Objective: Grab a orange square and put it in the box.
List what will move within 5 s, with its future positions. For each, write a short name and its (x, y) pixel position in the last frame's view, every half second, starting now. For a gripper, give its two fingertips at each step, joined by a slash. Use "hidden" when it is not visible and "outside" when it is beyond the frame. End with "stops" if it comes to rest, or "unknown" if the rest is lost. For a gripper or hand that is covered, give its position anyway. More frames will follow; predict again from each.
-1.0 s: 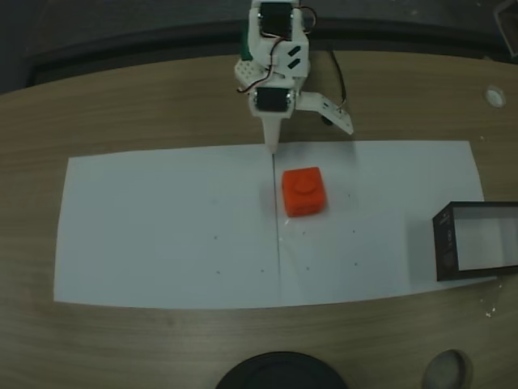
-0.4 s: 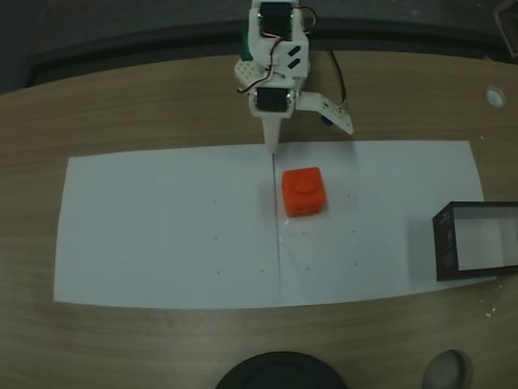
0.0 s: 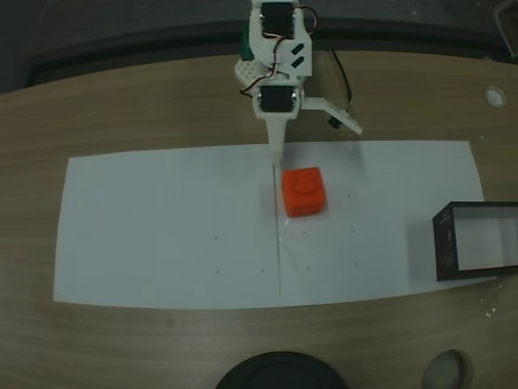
orange cube: (303, 192) (303, 192) (303, 192) (303, 192) (336, 201) (391, 216) (496, 226) (513, 220) (513, 206) (499, 219) (475, 237)
gripper: (277, 164)/(277, 165) (319, 129)/(326, 125) (319, 157)/(337, 195) (310, 170)/(323, 213) (308, 183)/(314, 210) (395, 211)/(416, 225) (515, 207)/outside outside outside (511, 205)/outside (511, 205)/outside

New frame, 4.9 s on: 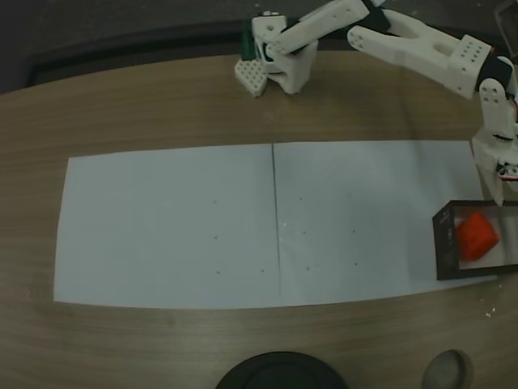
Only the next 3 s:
orange cube: (476, 236) (470, 240) stops
gripper: (511, 205)/outside (445, 211)/(445, 211) (304, 36)/(304, 36) (283, 15)/(283, 15) (283, 53)/(283, 53) (279, 150)/(279, 150) (281, 154)/(281, 154)

